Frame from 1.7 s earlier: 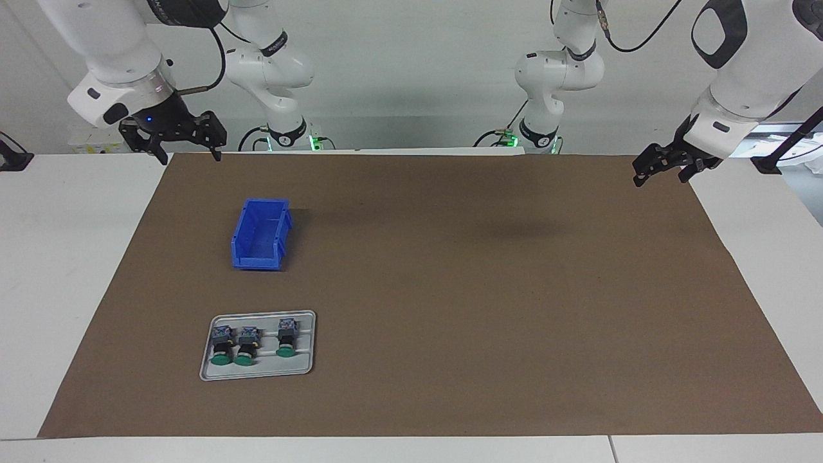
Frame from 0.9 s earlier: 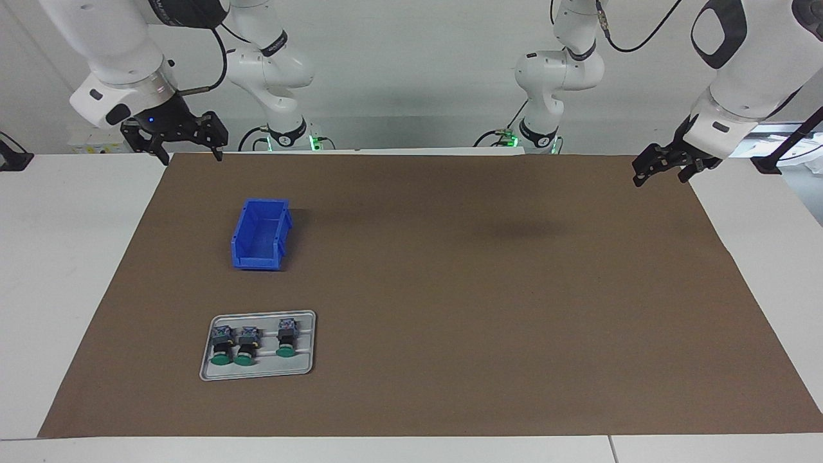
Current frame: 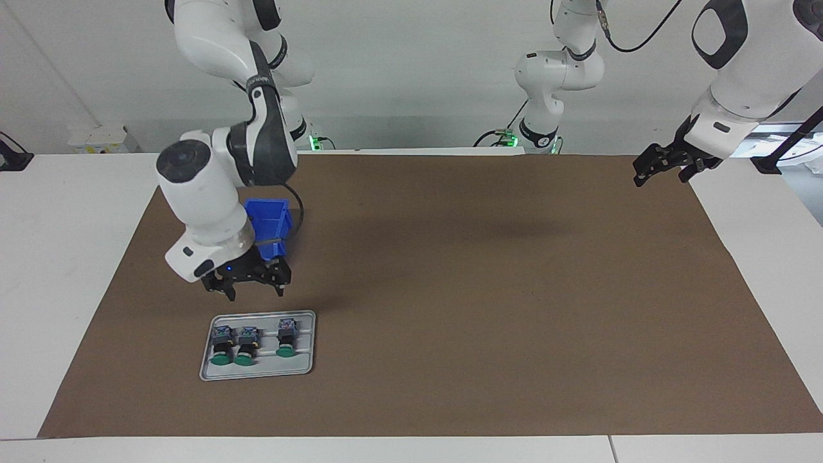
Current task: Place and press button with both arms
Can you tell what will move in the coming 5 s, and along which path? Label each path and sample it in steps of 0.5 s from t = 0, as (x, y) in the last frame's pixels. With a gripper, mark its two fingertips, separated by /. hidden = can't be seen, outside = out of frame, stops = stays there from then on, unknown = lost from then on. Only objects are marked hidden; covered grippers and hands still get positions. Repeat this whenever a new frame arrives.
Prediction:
green-capped black push button: (287, 337) (287, 337) (287, 337) (287, 337) (280, 332) (338, 300) (379, 276) (406, 263) (416, 266) stops
robot's right gripper: (236, 298)/(279, 294) (253, 325)/(292, 322) (265, 338)/(301, 334) (269, 336)/(300, 333) (271, 324)/(289, 323) (326, 290)/(343, 292) (386, 255)/(400, 264) (413, 252)/(420, 265) (423, 260)/(425, 273) (425, 256)/(427, 269) (426, 245)/(429, 272)

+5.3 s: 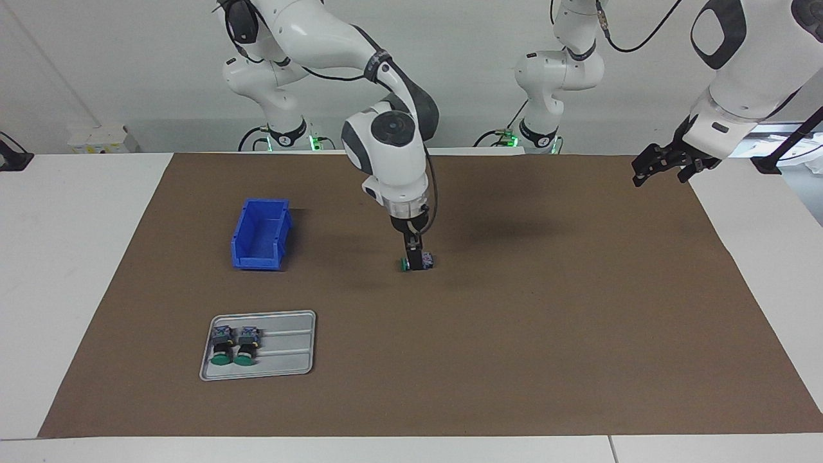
robot's left gripper: (639, 182)/(681, 178) (639, 184)/(679, 177) (600, 196)/(636, 182) (548, 209)/(576, 186) (506, 225)/(525, 197) (464, 242)/(475, 212) (437, 259)/(441, 228) (421, 268)/(420, 238) (415, 275)/(412, 246) (415, 277)/(412, 252) (414, 273)/(412, 258)
robot's right gripper: (412, 236)/(415, 268) (319, 211)/(329, 244) (221, 166)/(247, 189) (174, 154)/(217, 163) (174, 158)/(219, 162) stops

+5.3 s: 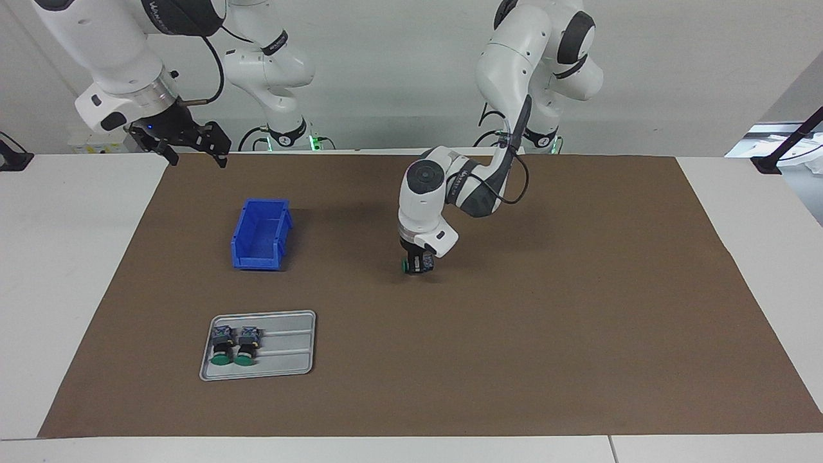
green-capped black push button: (417, 264) (427, 261) (437, 258) (439, 255) stops
robot's left gripper: (413, 273)/(411, 259) (411, 271)/(410, 261) (421, 270)/(420, 259) (439, 260)/(438, 249) (432, 258)/(431, 247) (437, 254)/(435, 243) stops

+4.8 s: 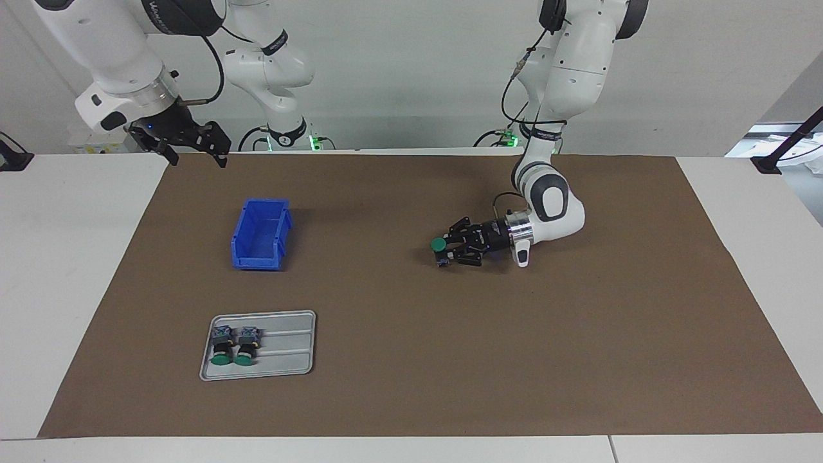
robot's left gripper: (439, 256)/(436, 246) (439, 256)/(436, 246) (439, 256)/(437, 246) (437, 255)/(435, 245) (437, 256)/(435, 245) (440, 259)/(436, 246) (443, 264)/(437, 243) (439, 261)/(433, 238) (443, 260)/(437, 235) (457, 258)/(451, 232) (465, 251)/(463, 225)

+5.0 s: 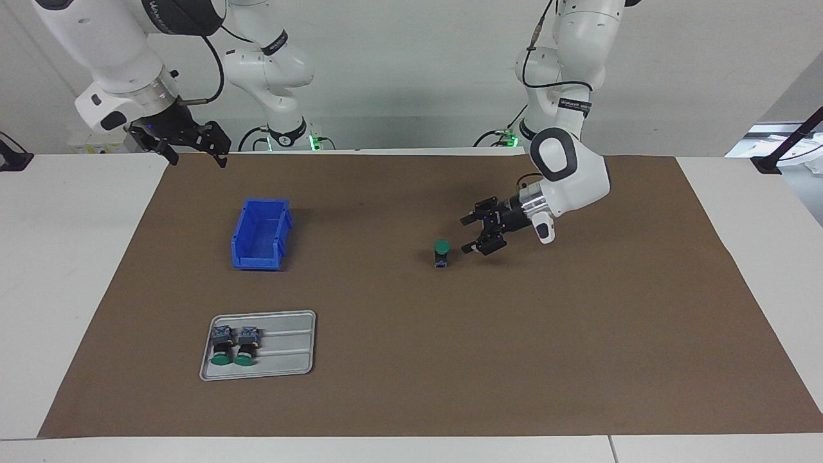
robot's left gripper: (466, 251)/(464, 226) (461, 240)/(469, 218) (464, 241)/(477, 225) (452, 247)/(461, 241) (449, 251)/(451, 251) (445, 249)/(446, 249) (446, 251)/(447, 250) (444, 250)/(445, 250) (446, 250)/(448, 249) (476, 250)/(495, 240) (546, 248)/(574, 234)
robot's right gripper: (177, 161)/(222, 163) (177, 161)/(222, 163) (177, 161)/(222, 163) (177, 161)/(222, 163) (177, 161)/(222, 163) (177, 161)/(222, 163) (177, 161)/(222, 163) (177, 161)/(222, 163) (177, 161)/(222, 163) (178, 161)/(223, 163) (235, 172)/(281, 167)

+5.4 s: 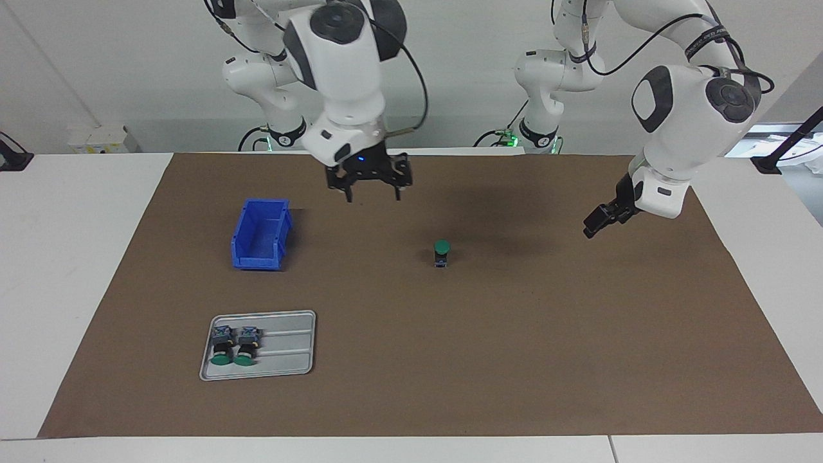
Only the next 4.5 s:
green-capped black push button: (441, 255) (441, 255) (441, 255) (436, 254) (381, 242) (264, 216) (258, 224) (253, 232) (256, 237) (260, 238)
robot's left gripper: (590, 233)/(621, 219) (609, 200)/(645, 188) (624, 165)/(663, 153) (639, 163)/(678, 152) (636, 170)/(675, 159) (633, 176)/(671, 166) stops
robot's right gripper: (354, 200)/(398, 198) (430, 248)/(468, 246) (426, 254)/(459, 253) (433, 254)/(448, 253) (381, 244)/(396, 244) (250, 215)/(264, 213) (241, 223)/(254, 222) (248, 232)/(261, 231) (251, 236)/(264, 234) (252, 236)/(269, 233)

